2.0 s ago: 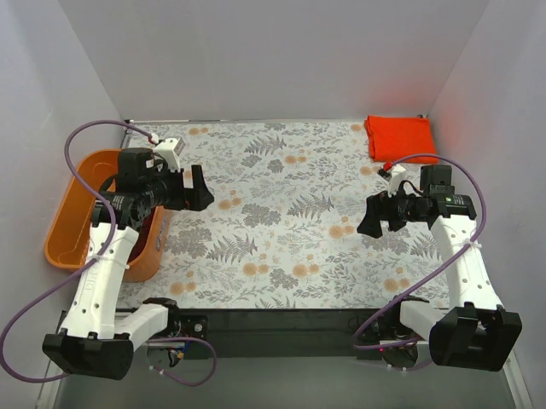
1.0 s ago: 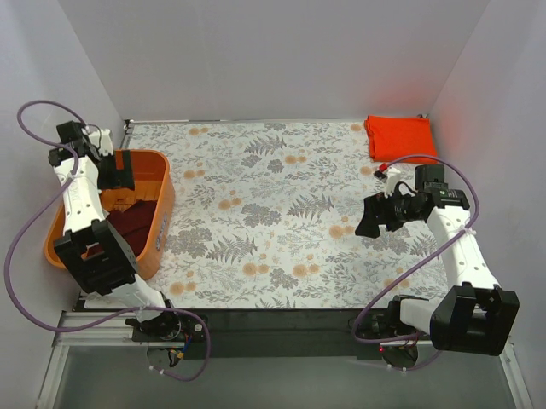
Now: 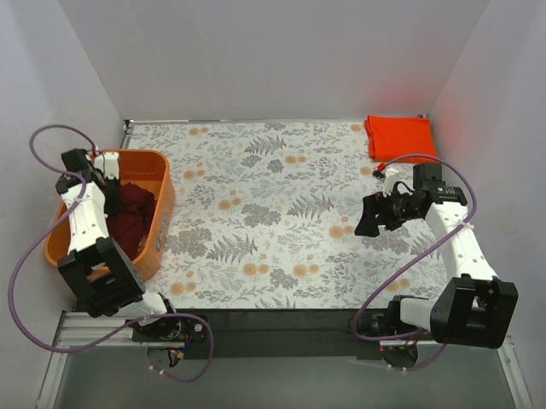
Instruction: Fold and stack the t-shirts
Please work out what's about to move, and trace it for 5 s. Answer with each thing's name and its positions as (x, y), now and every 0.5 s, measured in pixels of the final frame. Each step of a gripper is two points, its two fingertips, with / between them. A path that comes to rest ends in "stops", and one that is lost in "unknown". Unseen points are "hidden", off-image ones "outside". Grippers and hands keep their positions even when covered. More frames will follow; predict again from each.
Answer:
dark red t-shirt: (125, 217) (115, 83) (294, 209) (309, 230) (309, 230) (309, 230) (307, 229) (305, 247) (304, 260) stops
robot's left gripper: (114, 210)/(119, 210) (94, 65)/(102, 66) (217, 139)/(232, 145) (240, 208)/(256, 218) (256, 210)/(273, 221) (279, 195)/(288, 199) (282, 203)/(283, 204) (236, 293)/(234, 301) (272, 248)/(273, 262) (300, 272)/(290, 286) (301, 278)/(292, 287)
robot's right gripper: (355, 231)/(373, 223) (355, 230)/(372, 221) (359, 218)/(378, 207) (371, 228)/(387, 219) (368, 227)/(383, 220) (370, 220)/(370, 220) (369, 212)/(369, 212) (371, 205)/(371, 205) (370, 208)/(370, 208) (367, 214)/(367, 214) (366, 215)/(366, 215)

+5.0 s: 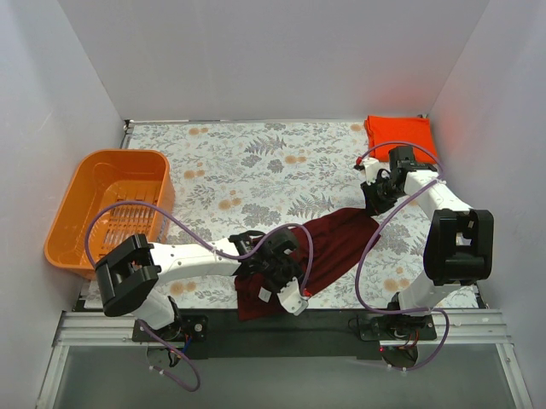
dark red t-shirt: (304, 260) (304, 260) (299, 256) (286, 242) (274, 239) (274, 238) (274, 215) (281, 152) (289, 115) (298, 133) (299, 143)
robot's left gripper: (301, 278)/(291, 287) (306, 277)/(297, 286) (300, 279)/(298, 282) (252, 168)/(252, 170) (228, 156)/(230, 158) (228, 154)/(230, 155) (205, 133)/(207, 133) (177, 79)/(179, 79) (130, 64)/(134, 66) (157, 55)/(160, 57) outside
robot's right gripper: (366, 215)/(366, 215) (366, 215)/(366, 215) (366, 215)/(366, 215) (355, 204)/(363, 199) (363, 214)/(370, 210) (363, 228)/(368, 225) (375, 199)/(375, 199) (434, 83)/(434, 83) (492, 63)/(492, 63) (459, 54)/(459, 54) outside

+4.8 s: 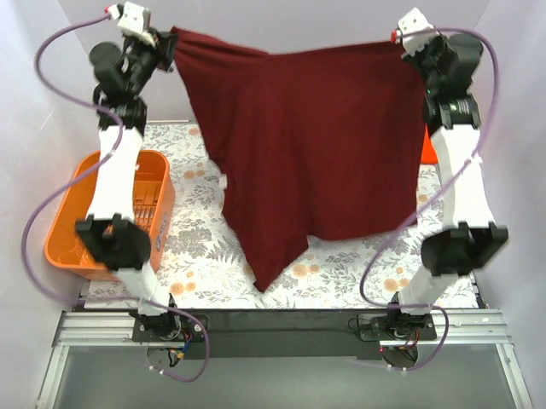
dark red t-shirt: (303, 142) (294, 144) (285, 146) (286, 160) (289, 178) (290, 187) (290, 187) (290, 187) (290, 187) (289, 190) (288, 193)
robot's left gripper: (172, 31)/(175, 32) outside (206, 144)/(207, 145) (200, 132)/(202, 134) (198, 244)/(200, 257) (213, 210)/(218, 217) (235, 222)/(242, 231) (245, 223)/(250, 233) (251, 229)/(251, 231) (262, 271)/(262, 277) (231, 206)/(234, 209)
robot's right gripper: (435, 39)/(435, 39) outside (384, 136)/(384, 136) (395, 126)/(395, 126) (392, 236)/(394, 218) (382, 212)/(385, 204) (374, 223)/(377, 218) (375, 226)/(378, 222) stops

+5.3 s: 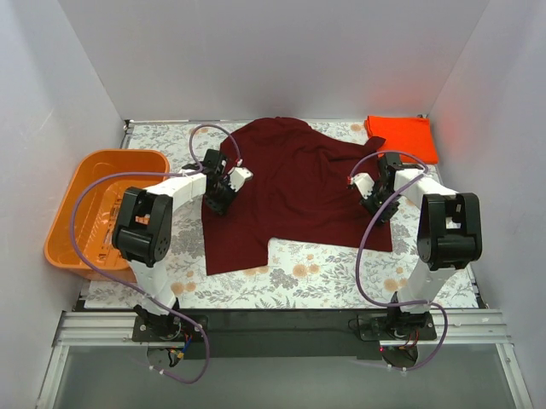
dark red t-shirt: (288, 193) (284, 218) (282, 233) (282, 233) (277, 239) stops
robot's left gripper: (222, 212)/(225, 214) (214, 259)/(216, 261) (224, 218)/(226, 220) (215, 225)/(217, 227) (206, 237)/(210, 239) (224, 153)/(234, 157) (222, 148)/(233, 150) (213, 147)/(224, 149) (209, 146)/(224, 149) (212, 152)/(226, 155) (213, 155)/(227, 156)
robot's right gripper: (378, 225)/(379, 224) (389, 245)/(389, 244) (382, 225)/(383, 224) (381, 232)/(381, 231) (384, 242)/(385, 241) (369, 162)/(372, 160) (358, 166)/(367, 162) (355, 167)/(364, 164) (358, 163)/(358, 163) stops

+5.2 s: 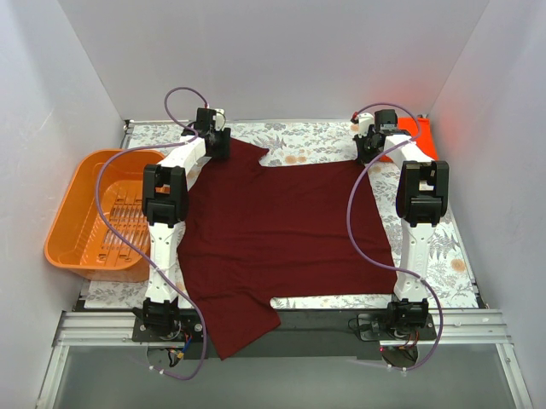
dark red t-shirt: (276, 239) (276, 239) (278, 238) (281, 237) (284, 237) (285, 243) (284, 253) stops
robot's left gripper: (211, 154)/(226, 155) (215, 152)/(226, 152) (221, 150)/(222, 150) (218, 137)/(220, 137) (216, 155)/(218, 155) (208, 168)/(210, 169) (211, 214)/(213, 215) (209, 217)/(217, 221) (216, 201)/(226, 205) (221, 205)/(230, 209) (227, 208)/(235, 212)
robot's right gripper: (360, 162)/(360, 162) (360, 162)/(360, 162) (361, 162)/(361, 162) (372, 149)/(372, 149) (374, 158)/(374, 158) (378, 169)/(378, 169) (379, 188)/(379, 188) (379, 204)/(383, 199) (378, 191)/(383, 186) (375, 203)/(378, 199) (376, 205)/(379, 201)

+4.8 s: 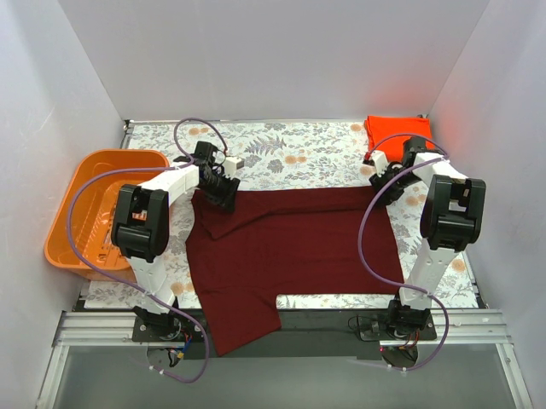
dark red t-shirt: (284, 253) (284, 253) (284, 253) (284, 253) (284, 253) (284, 253) (284, 247) (285, 239) (286, 233) (287, 227) (287, 221)
robot's left gripper: (226, 207)/(234, 211) (227, 203)/(236, 207) (229, 205)/(235, 208) (237, 210)/(238, 211) (251, 242)/(254, 245) (248, 229)/(253, 233) (219, 208)/(226, 210) (211, 201)/(218, 203) (217, 177)/(229, 180) (209, 197)/(224, 210) (208, 224)/(221, 238)
robot's right gripper: (376, 205)/(379, 201) (377, 208)/(380, 205) (378, 213)/(381, 209) (378, 213)/(380, 209) (378, 213)/(381, 209) (382, 212)/(385, 208) (376, 202)/(379, 198) (378, 199)/(382, 195) (372, 181)/(380, 175) (380, 224)/(389, 208) (391, 261)/(394, 252)

